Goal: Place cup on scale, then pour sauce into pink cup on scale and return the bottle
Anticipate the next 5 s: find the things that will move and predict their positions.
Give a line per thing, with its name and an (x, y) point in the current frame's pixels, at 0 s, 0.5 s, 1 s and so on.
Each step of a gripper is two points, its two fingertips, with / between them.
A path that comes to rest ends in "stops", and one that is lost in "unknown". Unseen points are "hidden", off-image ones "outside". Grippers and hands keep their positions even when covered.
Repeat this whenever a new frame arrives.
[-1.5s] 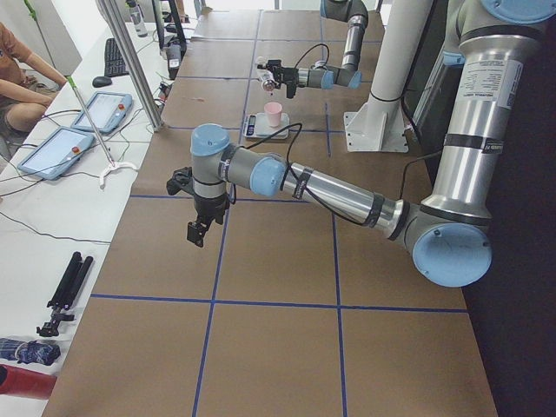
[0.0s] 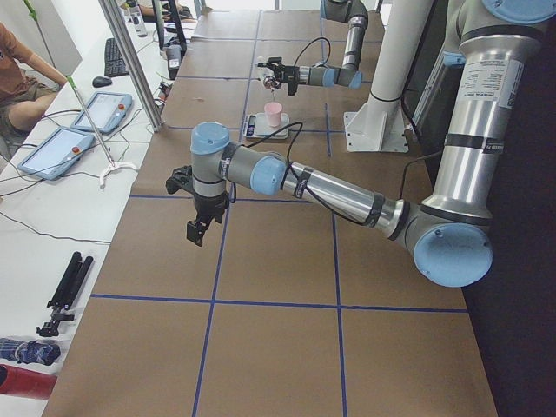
clear glass sauce bottle: (265, 73) (264, 72) (264, 71) (263, 69) (262, 64) (261, 60) stops
robot's left gripper: (200, 243)/(218, 223) (199, 241)/(218, 221) (199, 240)/(218, 219) (198, 239)/(217, 219) (197, 233)/(216, 213) (195, 227)/(215, 207) stops
robot's right gripper: (263, 81)/(262, 69) (263, 82)/(262, 69) (262, 84)/(261, 70) (263, 83)/(262, 69) (262, 81)/(260, 68) (261, 71)/(258, 59) (262, 65)/(259, 57) (261, 67)/(259, 60) stops

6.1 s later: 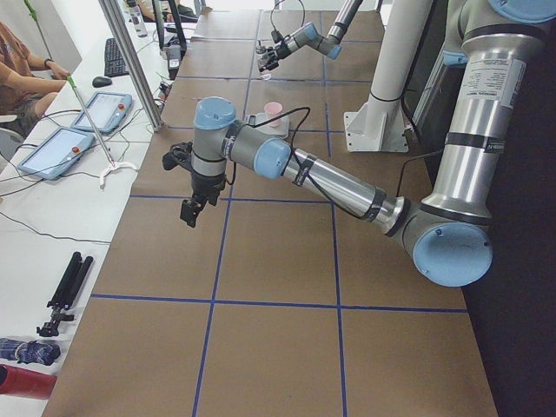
robot's right gripper: (264, 74)/(262, 67) (264, 75)/(262, 68) (263, 75)/(261, 67) (264, 75)/(262, 67) (265, 75)/(263, 65) (268, 75)/(265, 65) (274, 72)/(271, 62) (283, 61)/(278, 52) (292, 48)/(287, 39) (287, 32)/(282, 24) (276, 8)/(272, 3)

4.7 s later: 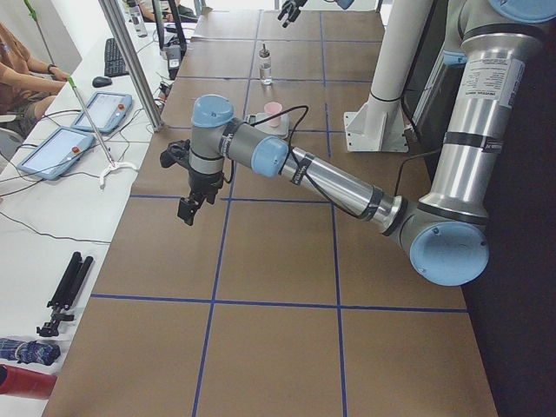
robot's left gripper: (190, 223)/(210, 204) (190, 224)/(211, 205) (189, 243)/(212, 222) (205, 296)/(228, 272) (218, 321)/(239, 294) (223, 325)/(243, 297) (226, 328)/(246, 299) (226, 328)/(246, 299) (226, 328)/(245, 299) (229, 325)/(242, 294) (229, 323)/(241, 292)
robot's right gripper: (282, 20)/(277, 14) (275, 3)/outside (276, 5)/outside (281, 4)/outside (287, 6)/outside (289, 7)/(288, 0) (290, 7)/(290, 0) (288, 7)/(289, 0) stops

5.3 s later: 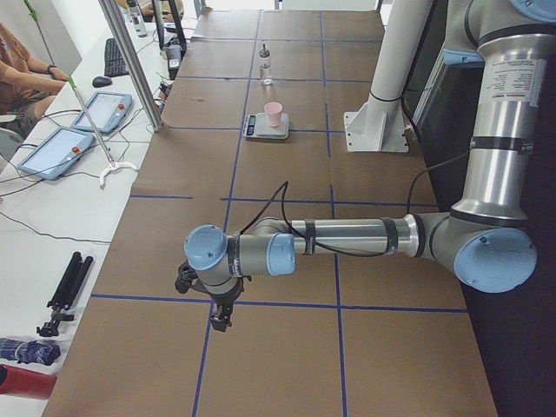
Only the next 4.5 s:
robot's left gripper: (229, 323)/(241, 292) (230, 322)/(240, 290) (231, 319)/(239, 287) (229, 314)/(237, 282) (225, 310)/(234, 278) stops

